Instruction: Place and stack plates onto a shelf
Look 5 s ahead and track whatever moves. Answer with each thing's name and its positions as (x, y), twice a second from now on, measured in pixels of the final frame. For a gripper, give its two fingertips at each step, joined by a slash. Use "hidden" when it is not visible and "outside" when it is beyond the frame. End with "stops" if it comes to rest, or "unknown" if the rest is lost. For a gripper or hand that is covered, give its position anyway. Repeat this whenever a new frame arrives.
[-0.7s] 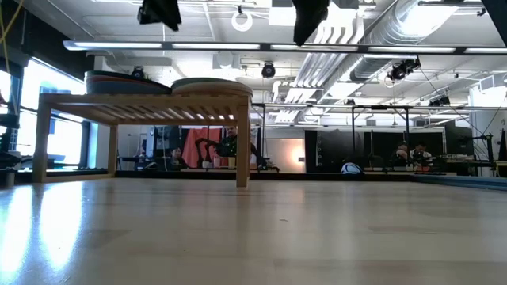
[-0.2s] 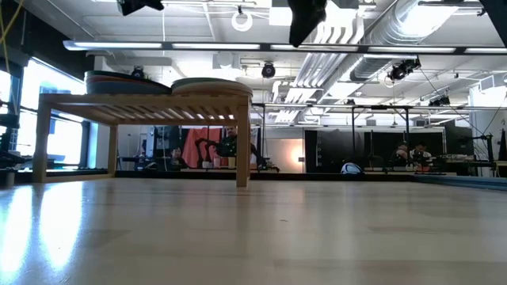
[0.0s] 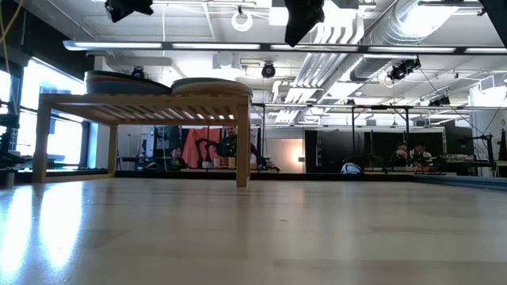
robot's left gripper: (155, 12)/(154, 5) (137, 22)/(135, 14) (119, 30)/(115, 22) (125, 35)/(120, 27) (134, 63)/(129, 57) (135, 72)/(130, 67) stops
robot's right gripper: (287, 43)/(290, 47) (283, 43)/(289, 46) (283, 43)/(290, 46) (285, 44)/(292, 48) (288, 45)/(295, 49) (294, 27)/(300, 31) outside outside outside outside (386, 2)/(378, 16)

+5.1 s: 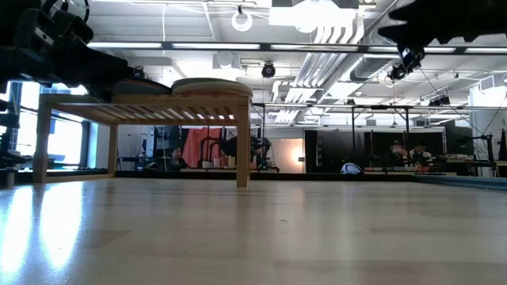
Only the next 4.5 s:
robot's left gripper: (133, 71)/(128, 66) (133, 71)/(128, 66) (133, 71)/(128, 66) (133, 71)/(129, 66) (134, 71)/(129, 66) (134, 71)/(129, 66) (134, 71)/(129, 66) (125, 64)/(118, 58) (115, 58)/(106, 51) (115, 57)/(106, 51)
robot's right gripper: (387, 13)/(378, 26) (408, 28)/(396, 42) (421, 35)/(409, 48) (416, 55)/(405, 67) (413, 58)/(402, 70) stops

